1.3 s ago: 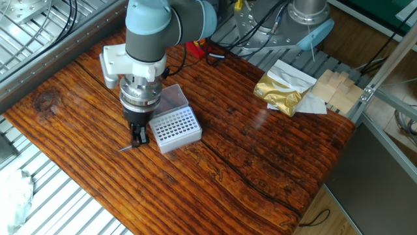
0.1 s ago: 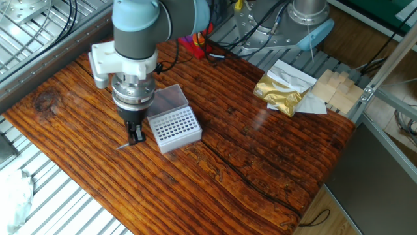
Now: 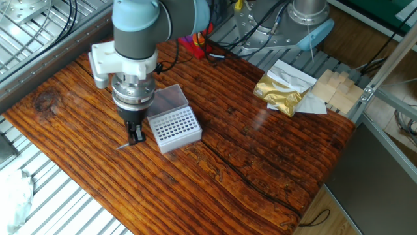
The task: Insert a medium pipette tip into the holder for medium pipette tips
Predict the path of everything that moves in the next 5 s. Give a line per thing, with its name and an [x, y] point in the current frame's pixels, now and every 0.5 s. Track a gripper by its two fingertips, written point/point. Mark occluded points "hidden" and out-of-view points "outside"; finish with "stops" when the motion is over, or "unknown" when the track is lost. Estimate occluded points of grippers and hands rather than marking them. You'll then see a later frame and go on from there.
translucent blue pipette tip: [130, 143] [131, 141] [132, 139] [132, 138] [139, 137] [145, 134] [153, 131] [162, 125] [166, 119] [174, 114] [179, 107]
gripper: [133, 143]/[133, 142] [131, 141]/[130, 140] [128, 139]/[128, 138] [137, 136]/[137, 136] [144, 134]/[144, 134] [148, 131]/[148, 131] [159, 126]/[159, 126] [166, 120]/[166, 120] [170, 114]/[170, 114] [176, 110]/[176, 110] [180, 104]/[180, 104]

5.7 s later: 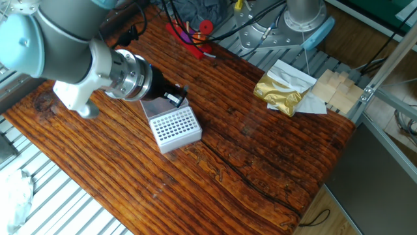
translucent blue pipette tip: [183, 98] [184, 97] [186, 94] [185, 88] [184, 89] [184, 92] [184, 93] [183, 92] [184, 91] [188, 89] [191, 87]
gripper: [184, 93]/[183, 93] [186, 92]/[186, 92] [187, 87]/[186, 87] [185, 83]/[185, 82] [184, 85]/[184, 84] [185, 87]/[185, 87] [185, 87]/[185, 87] [183, 85]/[183, 85] [186, 83]/[186, 83] [193, 79]/[192, 78] [194, 79]/[194, 79]

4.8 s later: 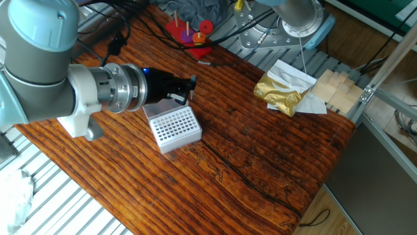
translucent blue pipette tip: [192, 87] [189, 87] [186, 88] [184, 91] [181, 94] [180, 95] [180, 97] [180, 103] [180, 108] [180, 110] [179, 111]
gripper: [194, 78]/[194, 78] [193, 79]/[193, 79] [187, 79]/[187, 79] [186, 82]/[186, 82] [184, 86]/[183, 86] [182, 87]/[182, 87] [182, 90]/[182, 90] [182, 97]/[182, 97] [182, 101]/[182, 100] [182, 104]/[182, 104] [181, 106]/[181, 106]

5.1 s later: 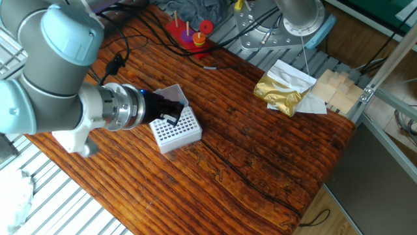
gripper: [181, 106]/[180, 106] [178, 110]/[178, 110] [177, 110]/[177, 110] [175, 109]/[174, 108] [173, 108]/[172, 108] [173, 111]/[172, 110] [173, 112]/[173, 111] [174, 110]/[174, 110] [175, 108]/[175, 108] stops

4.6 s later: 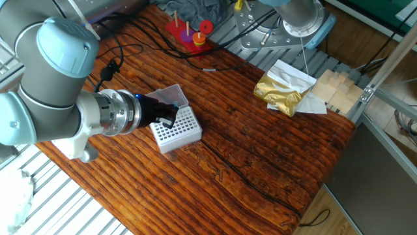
translucent blue pipette tip: [175, 113] [175, 114] [176, 116] [176, 117] [175, 122] [175, 124] [174, 126] [173, 128] [172, 132] [171, 135] [171, 136]
white pipette tip box with clear lid: [171, 119] [172, 119] [172, 119] [173, 119] [173, 120] [172, 120] [172, 121] [171, 122] [169, 124] [167, 126] [167, 127]
gripper: [176, 107]/[176, 107] [176, 107]/[176, 107] [177, 110]/[176, 110] [177, 114]/[177, 114] [177, 117]/[176, 117] [176, 120]/[175, 120] [175, 123]/[175, 123] [177, 129]/[174, 127] [178, 132]/[168, 126] [179, 136]/[168, 129] [174, 136]/[166, 130]

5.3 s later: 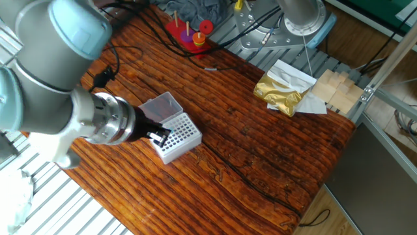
gripper: [169, 134]/[159, 128] [142, 153]/[141, 153] [107, 186]/[107, 186] [75, 191]/[74, 190] [64, 173]/[64, 172] [58, 157]/[57, 156] [56, 142]/[55, 142] [69, 141]/[69, 141] [81, 143]/[81, 143] [96, 142]/[96, 142] [115, 141]/[115, 141]

